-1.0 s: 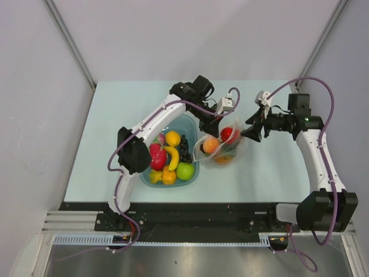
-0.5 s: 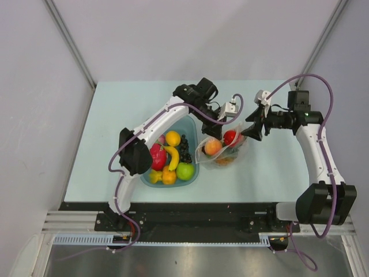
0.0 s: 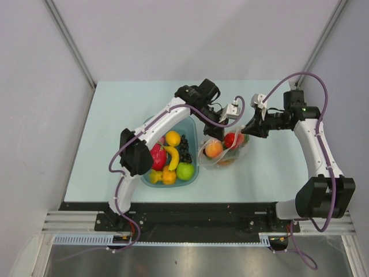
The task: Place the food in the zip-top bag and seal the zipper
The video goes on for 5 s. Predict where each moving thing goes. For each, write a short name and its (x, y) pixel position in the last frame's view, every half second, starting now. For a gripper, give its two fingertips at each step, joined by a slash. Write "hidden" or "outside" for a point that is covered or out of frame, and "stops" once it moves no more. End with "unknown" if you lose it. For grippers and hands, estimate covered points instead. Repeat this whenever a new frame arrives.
clear zip-top bag: (224, 147) (229, 153) (230, 155) (231, 154) (232, 155) stops
red-orange mango: (233, 140) (230, 142) (225, 144) (218, 142) (207, 146) (208, 146) (209, 147) (217, 147) (215, 148) (211, 149) (211, 149)
orange-pink peach: (214, 149) (217, 146) (217, 146) (219, 147) (219, 147) (220, 146) (220, 147) (222, 151) (221, 152) (221, 151) (221, 149)
small toy pineapple: (228, 156) (232, 161) (232, 162) (232, 163) (233, 163) (233, 163) (233, 163) (233, 164) (235, 165) stops
orange carrot with green top: (239, 145) (246, 157) (249, 160) (249, 160) (251, 160) stops
small dark purple fruit: (207, 152) hidden hidden (228, 144) hidden hidden hidden (228, 147) hidden hidden (228, 146)
robot's left gripper: (224, 141)/(224, 141) (225, 127)/(226, 132) (229, 124)/(231, 134) (225, 115)/(229, 125) (246, 129)/(244, 143) (195, 125)/(198, 133) (196, 141)/(198, 146) (218, 134)/(220, 139) (228, 145)/(230, 150) (207, 122)/(209, 128) (194, 145)/(197, 148)
robot's right gripper: (241, 131)/(241, 131) (242, 139)/(242, 139) (244, 141)/(244, 141) stops

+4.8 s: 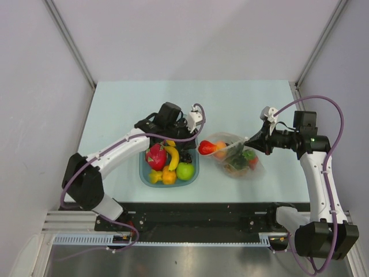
red-orange mango: (208, 148) (214, 150) (227, 156) (230, 161) (228, 162) (226, 164) (227, 163) (229, 162) (232, 156) (234, 151) (237, 146)
orange-pink peach: (220, 149) (223, 149) (222, 150) (219, 151) (216, 151) (214, 151) (214, 153) (213, 156) (215, 151) (217, 145) (221, 140)
orange carrot with green top: (252, 162) (252, 162) (253, 162) (255, 160) (255, 161) (253, 163) (253, 162) (254, 161) (255, 158) (256, 154) (254, 158)
small dark purple fruit: (227, 147) (229, 146) hidden (227, 149) hidden hidden hidden hidden hidden (214, 150) (219, 152)
robot's left gripper: (193, 143)/(196, 147) (205, 146)/(207, 150) (223, 148)/(225, 152) (223, 147)/(226, 155) (234, 123)/(234, 138) (246, 141)/(245, 147) (243, 144)/(243, 146) (225, 148)/(225, 150) (196, 146)/(196, 147) (196, 142)/(196, 143) (211, 124)/(211, 124)
robot's right gripper: (245, 143)/(245, 143) (244, 143)/(244, 143) (244, 144)/(244, 144) (244, 143)/(244, 143) (243, 144)/(243, 144) (242, 145)/(242, 145) (242, 146)/(242, 146) (247, 143)/(247, 143) (260, 135)/(260, 135) (264, 133)/(264, 133) (266, 132)/(266, 132)

